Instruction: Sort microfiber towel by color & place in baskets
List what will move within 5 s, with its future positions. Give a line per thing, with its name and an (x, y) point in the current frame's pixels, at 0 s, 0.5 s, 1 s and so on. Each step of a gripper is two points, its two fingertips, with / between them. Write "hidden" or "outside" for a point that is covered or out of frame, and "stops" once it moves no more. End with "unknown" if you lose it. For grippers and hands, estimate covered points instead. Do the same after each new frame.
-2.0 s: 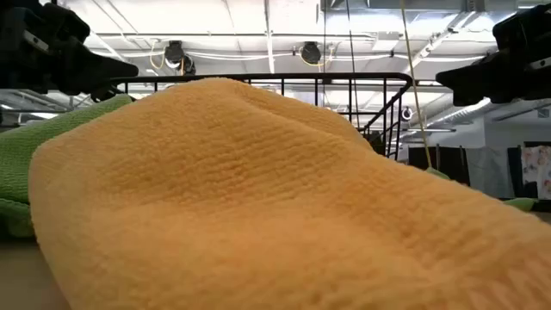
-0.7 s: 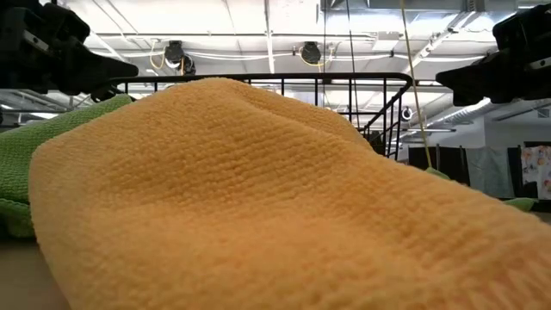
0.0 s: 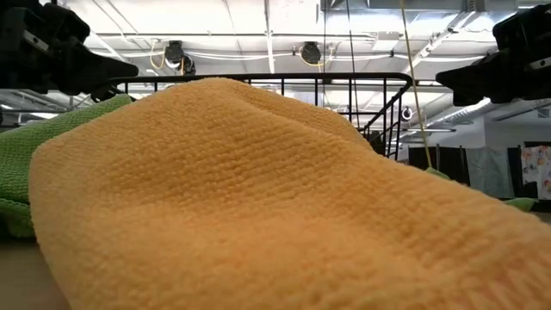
robot's left gripper: (136, 72)/(135, 71) (136, 72)/(135, 71) (136, 72)/(135, 71) (136, 71)/(135, 71) (131, 37)/(131, 37) outside outside (152, 14)/(151, 12) (167, 46)/(165, 43) (184, 41)/(182, 35) (189, 49)/(187, 44)
robot's right gripper: (436, 78)/(436, 78) (436, 77)/(436, 77) (436, 78)/(436, 78) (436, 77)/(436, 77) (436, 77)/(436, 77) (436, 77)/(436, 77) (436, 77)/(436, 77) (435, 77)/(435, 77) (433, 39)/(433, 39) outside (373, 36)/(373, 36)

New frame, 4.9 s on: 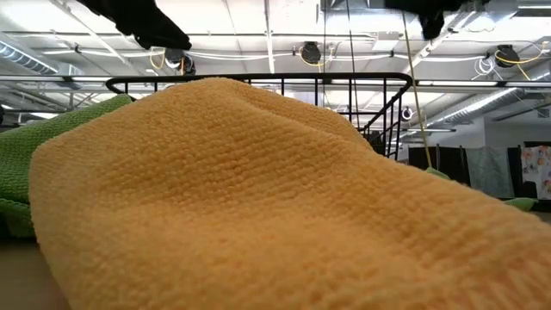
black wire basket: (258, 142) (258, 142) (258, 142) (258, 142) (258, 142) (243, 143) (232, 144) stops
yellow microfiber towel: hidden hidden hidden hidden hidden hidden hidden hidden (107, 53) (128, 25) (139, 19)
robot's left gripper: (188, 46)/(186, 41) (177, 81)/(175, 78) (134, 125)/(131, 123) (129, 143)/(127, 141) (122, 174)/(122, 181) (119, 200)/(117, 209) (119, 174)/(119, 174) (121, 132)/(121, 132) (121, 62)/(120, 62) outside outside
robot's right gripper: (379, 13)/(379, 13) (359, 96)/(359, 96) (369, 86)/(369, 86) (384, 64)/(384, 64) (383, 68)/(383, 68) (382, 69)/(382, 69) (380, 66)/(380, 66) (376, 81)/(376, 81) outside outside outside

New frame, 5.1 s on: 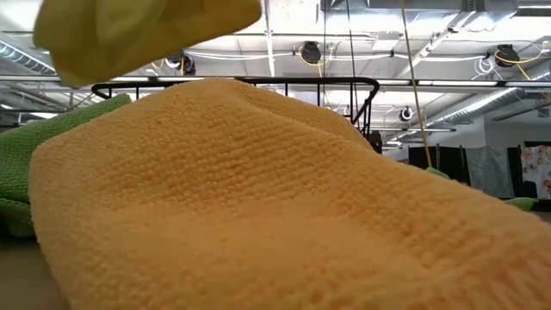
yellow microfiber towel: (138, 22) (168, 3) (162, 12) (178, 26) (215, 14) (317, 2) (538, 9) hidden hidden hidden hidden

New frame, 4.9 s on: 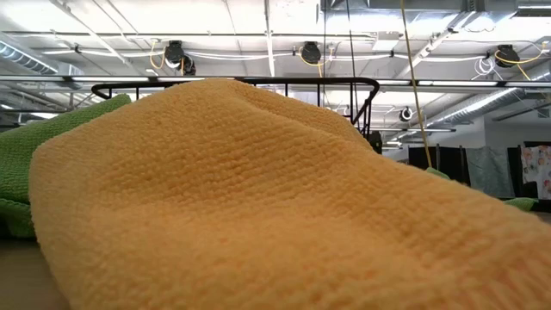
black wire basket: (236, 144) (236, 144) (236, 144) (236, 144) (236, 144) (236, 144) (236, 144) (227, 143) (216, 143) stops
robot's left gripper: outside outside (210, 7)/outside outside outside (206, 16)/(189, 9) (201, 8)/(181, 0) (203, 6)/outside stops
robot's right gripper: outside outside outside outside (457, 31)/(457, 31) (359, 66)/(359, 65) (359, 142)/(367, 141) (361, 175)/(368, 171) (365, 204)/(370, 196) (374, 207)/(374, 206) (378, 125)/(378, 125)

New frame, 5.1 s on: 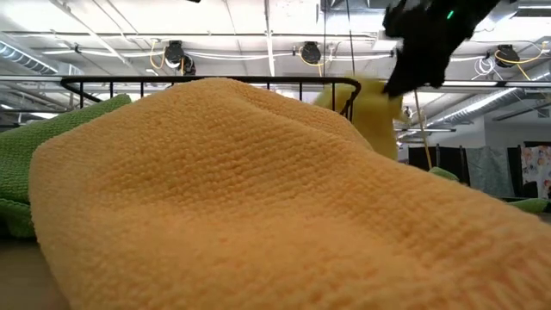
yellow microfiber towel: (360, 129) (343, 48) (329, 24) (271, 13) (228, 4) (239, 9) (223, 18) (230, 16) (237, 20) (250, 22) (287, 15)
robot's left gripper: (206, 0)/outside (226, 4)/outside outside outside outside outside outside outside outside outside outside
robot's right gripper: (379, 98)/(379, 98) outside outside outside outside outside outside outside outside outside outside

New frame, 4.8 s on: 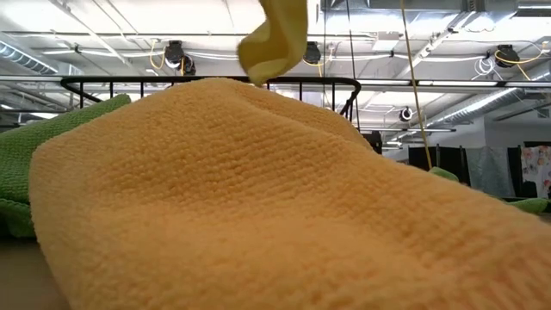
yellow microfiber towel: (278, 22) (300, 3) (317, 12) (302, 9) (288, 5) (274, 2) (279, 2) (282, 1) (281, 0) (331, 0) (465, 0)

